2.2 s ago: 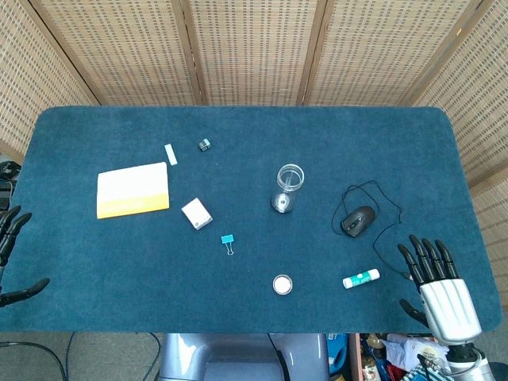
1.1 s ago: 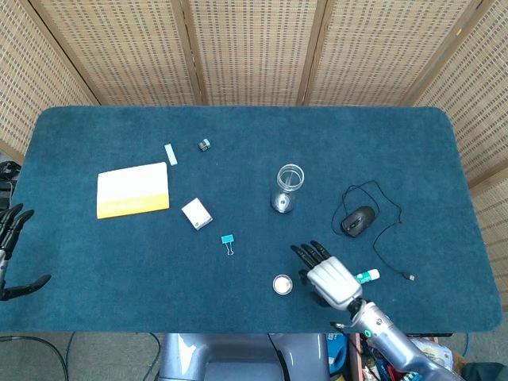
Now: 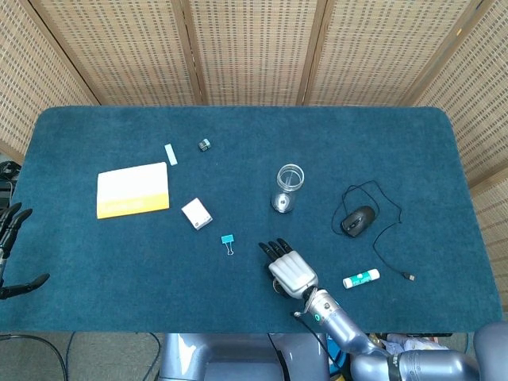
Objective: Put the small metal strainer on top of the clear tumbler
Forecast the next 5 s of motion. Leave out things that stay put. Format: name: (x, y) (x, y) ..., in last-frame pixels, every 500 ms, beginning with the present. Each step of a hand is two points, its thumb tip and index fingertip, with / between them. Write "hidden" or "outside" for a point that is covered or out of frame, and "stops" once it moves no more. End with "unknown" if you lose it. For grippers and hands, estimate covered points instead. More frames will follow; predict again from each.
small metal strainer: (283, 284) (283, 284) (282, 284) (280, 283) (281, 263) (294, 206) (300, 171) (296, 173) (294, 176) stops
right robot hand: (281, 292)/(269, 275) (283, 293)/(272, 276) (285, 292)/(276, 277) (284, 289)/(274, 274) (284, 267)/(276, 251) (296, 210)/(291, 194) (301, 176)/(297, 159) (297, 177)/(293, 162) (296, 180)/(291, 164) stops

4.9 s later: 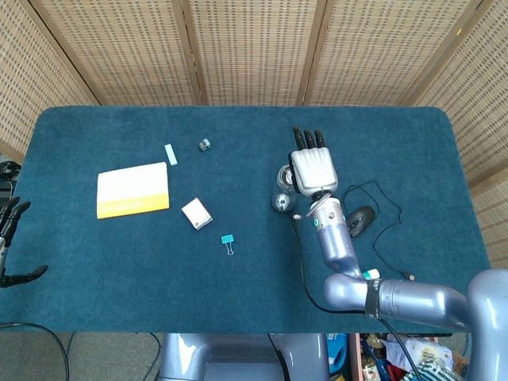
left robot hand: (48, 266)/(30, 202) (48, 266)/(30, 202) (48, 266)/(30, 202) (49, 266)/(31, 202) (52, 269)/(37, 205) (53, 270)/(38, 206) (53, 268)/(36, 204) (51, 268)/(35, 204) (51, 268)/(35, 204) (52, 269)/(36, 206) (55, 271)/(39, 210)
right robot hand: (294, 181)/(291, 165) (292, 182)/(288, 166) (291, 183)/(280, 136) (293, 186)/(280, 146) (312, 195)/(298, 166) (318, 199)/(304, 173) (307, 199)/(293, 171) (305, 198)/(293, 170) (305, 198)/(293, 171) (320, 205)/(309, 165) (356, 237)/(351, 175)

